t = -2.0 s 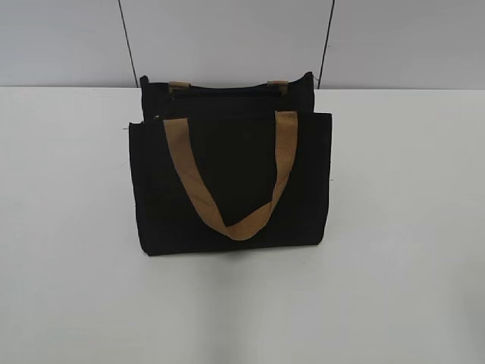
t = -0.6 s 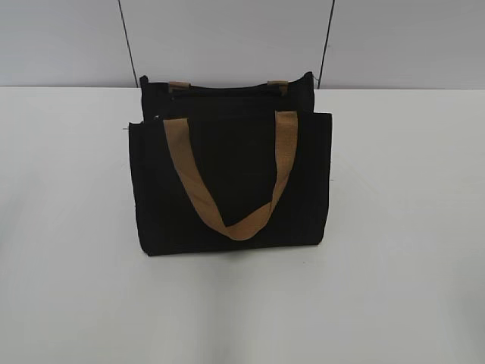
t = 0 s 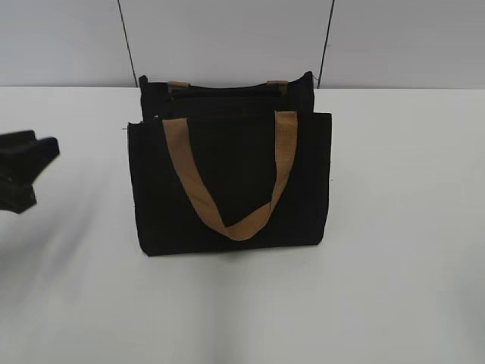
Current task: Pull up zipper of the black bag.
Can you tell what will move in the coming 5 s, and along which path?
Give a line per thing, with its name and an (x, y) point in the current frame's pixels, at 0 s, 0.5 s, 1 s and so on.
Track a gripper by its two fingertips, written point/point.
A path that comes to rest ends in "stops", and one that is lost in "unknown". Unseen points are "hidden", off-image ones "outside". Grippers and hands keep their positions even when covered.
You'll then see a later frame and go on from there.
robot's left gripper: (23, 130)/(43, 137) (121, 168)/(135, 184) (144, 159)/(155, 175) (160, 162)/(169, 176) (155, 150)/(155, 150) (112, 70)/(112, 70) (107, 62)/(107, 62) stops
robot's right gripper: outside outside outside outside outside outside outside (420, 68)/(468, 37) (155, 83)/(184, 67) (121, 109)/(142, 102) (125, 117)/(146, 111)

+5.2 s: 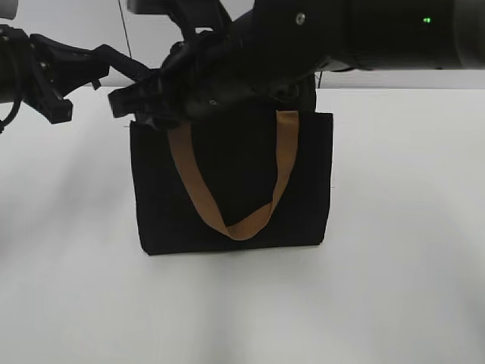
robot's right gripper: (139, 113)/(159, 108) (132, 117)/(153, 113) (131, 113)/(153, 111) (139, 96)/(139, 96) (137, 111)/(149, 110) (142, 111)/(142, 111) (142, 96)/(142, 96) (135, 112)/(155, 104) (136, 110)/(152, 101) (134, 124)/(155, 107) (128, 120)/(153, 108)

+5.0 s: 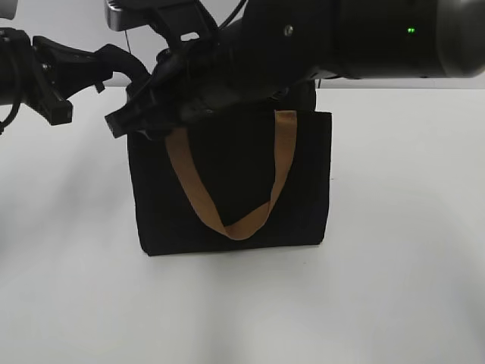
black tote bag with brown handles: (230, 166) (230, 166) (227, 163) (228, 165) (222, 163) (224, 165) (220, 168) (216, 170) (215, 170) (213, 174) (214, 174)
robot's left gripper: (111, 66)/(111, 66) (112, 63)/(112, 63) (107, 40)/(107, 40) (105, 45)/(105, 45) (97, 71)/(97, 71) (96, 79)/(96, 79) (78, 91)/(78, 91) (65, 88)/(65, 88) (65, 88)/(65, 88) (52, 99)/(71, 100) outside/(17, 86)
robot's right gripper: (128, 120)/(153, 108) (119, 107)/(146, 104) (133, 103)/(153, 102) (143, 99)/(144, 99) (150, 86)/(151, 86) (173, 104)/(174, 104) (183, 106)/(183, 106) (233, 110)/(233, 110) (291, 108)/(291, 108) (305, 109)/(315, 96) (316, 78)/(346, 50)

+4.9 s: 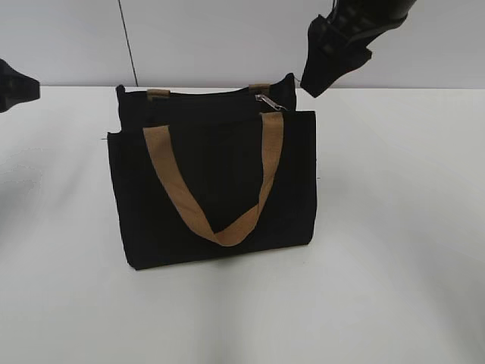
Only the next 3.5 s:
robot's left gripper: outside/(37, 90) (27, 82)/(64, 88) (20, 147)/(60, 164) outside outside stops
robot's right gripper: (312, 90)/(337, 61) (367, 98)/(403, 67) (430, 189)/(467, 149) outside outside stops

